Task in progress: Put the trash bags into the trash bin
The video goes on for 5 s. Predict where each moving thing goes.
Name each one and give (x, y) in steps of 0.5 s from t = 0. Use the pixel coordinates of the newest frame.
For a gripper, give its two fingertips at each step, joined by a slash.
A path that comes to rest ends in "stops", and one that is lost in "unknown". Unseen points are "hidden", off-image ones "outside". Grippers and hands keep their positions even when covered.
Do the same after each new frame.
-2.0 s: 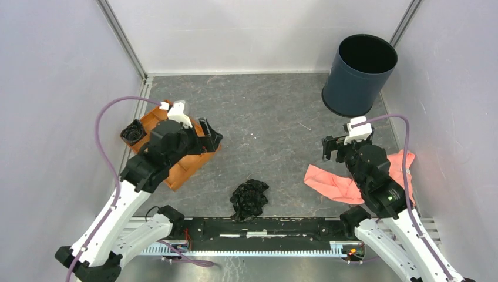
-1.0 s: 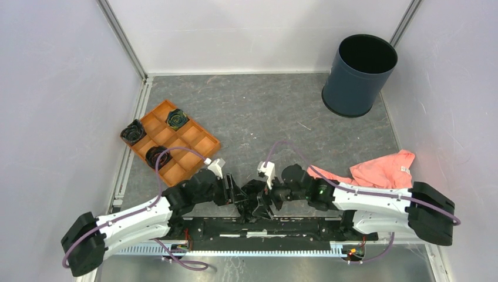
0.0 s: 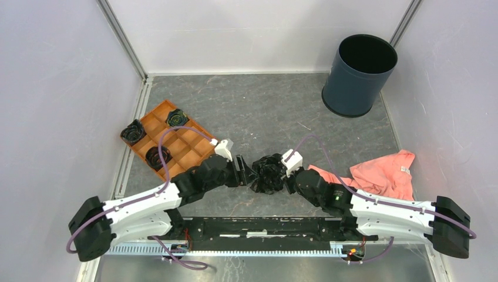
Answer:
black trash bag: (268, 173) (264, 173) (250, 155) (236, 156) (242, 166) (243, 167) (248, 162) (239, 157) (234, 161) (254, 159) (262, 162)
robot's left gripper: (246, 176)/(258, 175) (252, 181)/(255, 181) (236, 155)/(236, 155) (238, 155)/(238, 155) (244, 159)/(244, 159) (244, 160)/(244, 160) (252, 162)/(252, 162) (228, 149)/(228, 149) (242, 146)/(242, 146) (250, 148)/(250, 148) (230, 154)/(248, 154)
robot's right gripper: (280, 173)/(280, 173) (278, 174)/(278, 174) (277, 175)/(284, 169) (263, 177)/(279, 160) (254, 177)/(266, 158) (263, 176)/(273, 158) (257, 176)/(261, 164) (268, 165)/(270, 162) (260, 176)/(272, 159) (251, 163)/(259, 154) (280, 160)/(280, 160)

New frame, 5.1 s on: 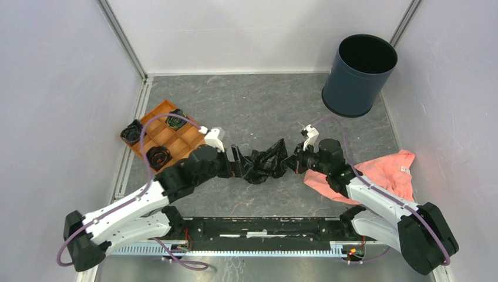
robot's left gripper: (233, 163)/(251, 163) (251, 177)/(260, 177) (237, 164)/(237, 164) (229, 154)/(229, 154) (226, 165)/(226, 165) (230, 155)/(230, 155) (233, 160)/(233, 160) (239, 160)/(239, 160) (239, 161)/(239, 161) (230, 162)/(230, 162) (232, 165)/(233, 165)
robot's right gripper: (281, 162)/(281, 162) (281, 160)/(281, 160) (289, 159)/(289, 159) (293, 165)/(293, 165) (292, 168)/(292, 168) (297, 156)/(298, 155) (288, 163)/(306, 152) (258, 189)/(271, 187) (259, 176)/(270, 182) (275, 174)/(275, 174) (286, 154)/(286, 154)

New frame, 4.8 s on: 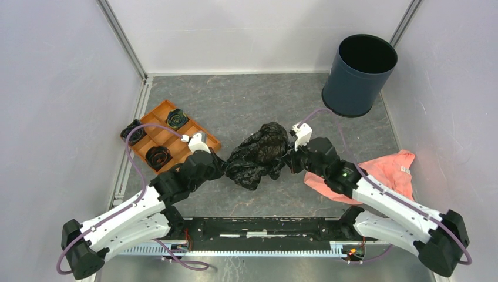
black trash bag: (258, 155) (264, 164) (258, 163) (257, 167) (254, 164) (265, 165) (266, 162) (267, 143) (262, 149) (260, 119) (252, 148)
robot's left gripper: (227, 163)/(227, 163) (227, 170)/(243, 169) (256, 163)/(263, 162) (254, 166)/(263, 163) (246, 160)/(263, 158) (229, 160)/(246, 160) (224, 173)/(240, 168) (249, 125)/(249, 125) (227, 158)/(227, 158) (225, 134)/(225, 134) (221, 171)/(234, 168)
robot's right gripper: (282, 158)/(282, 158) (284, 162)/(284, 162) (275, 161)/(275, 161) (275, 151)/(275, 151) (279, 151)/(279, 151) (297, 162)/(297, 162) (300, 166)/(300, 166) (286, 134)/(286, 134) (280, 165)/(280, 165) (278, 122)/(278, 122) (273, 133)/(273, 133)

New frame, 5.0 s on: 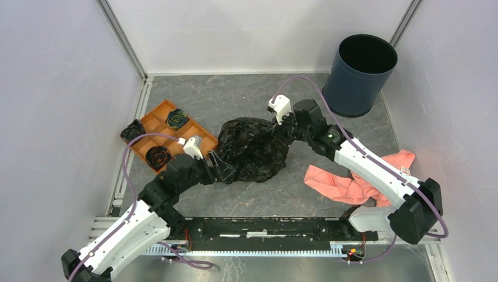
black trash bag: (251, 150) (249, 150) (249, 150) (249, 150) (249, 151) (249, 150) (250, 151) (252, 152) (268, 154) (273, 154) (272, 154)
robot's left gripper: (220, 170)/(234, 168) (206, 136)/(225, 131) (211, 132)/(228, 125) (215, 155)/(229, 150) (216, 159)/(229, 154) (217, 164)/(230, 159) (218, 166)/(231, 161) (226, 172)/(236, 168) (234, 176)/(250, 172) (222, 143)/(237, 139) (236, 140)/(244, 139)
robot's right gripper: (272, 134)/(273, 133) (272, 144)/(289, 130) (280, 168)/(296, 156) (284, 173)/(290, 169) (278, 170)/(284, 167) (279, 163)/(284, 160) (279, 164)/(285, 161) (279, 153)/(279, 153) (313, 163)/(313, 163) (315, 158)/(315, 158) (313, 158)/(313, 158)

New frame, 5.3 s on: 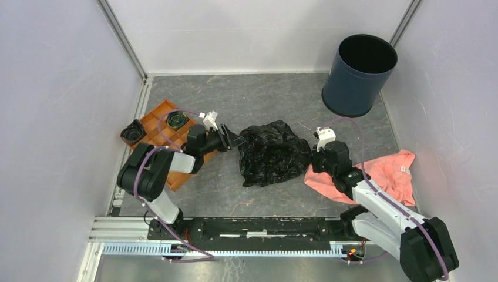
black trash bag: (272, 153) (268, 151) (265, 92) (261, 73) (263, 55) (270, 62) (266, 70) (259, 106) (248, 120) (243, 106) (243, 136)
robot's left gripper: (239, 141)/(245, 139) (239, 138)/(239, 138) (216, 79)/(216, 79) (218, 140)/(218, 140) (207, 102)/(207, 102) (211, 83)/(211, 83) (217, 159)/(217, 159) (215, 96)/(215, 96) (213, 124)/(213, 124) (222, 84)/(222, 84) (200, 113)/(200, 113)
robot's right gripper: (311, 158)/(311, 158) (310, 159)/(310, 159) (316, 94)/(316, 94) (306, 141)/(306, 141) (315, 108)/(315, 108) (325, 87)/(325, 87) (306, 152)/(306, 152) (321, 86)/(321, 86) (293, 151)/(293, 151) (313, 89)/(313, 89) (310, 132)/(310, 132)

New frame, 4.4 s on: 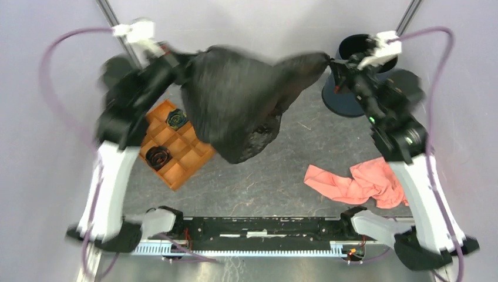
black trash bag: (243, 100) (243, 130) (241, 152) (239, 165) (238, 172) (238, 174) (239, 175) (238, 173) (231, 169) (224, 167) (223, 167)
dark blue trash bin: (359, 75) (359, 75) (359, 75) (359, 75) (359, 75) (359, 75) (358, 76) (349, 80) (319, 96) (295, 110) (293, 111)
robot's left gripper: (206, 58)/(206, 58) (207, 125)/(207, 125) (200, 115)/(200, 115) (204, 120)/(204, 120) (214, 128)/(214, 128) (213, 131)/(213, 131) (208, 133)/(208, 133) (206, 131)/(206, 131) (199, 127)/(199, 127) (193, 126)/(193, 126) (195, 124)/(195, 124)
robot's right gripper: (328, 63)/(328, 63) (308, 145)/(308, 145) (310, 133)/(310, 133) (317, 117)/(340, 108) (320, 63)/(348, 58) (340, 59)/(365, 56) (335, 65)/(348, 61) (333, 64)/(333, 64) (287, 93)/(287, 93) (267, 115)/(273, 110) (253, 127)/(266, 107)

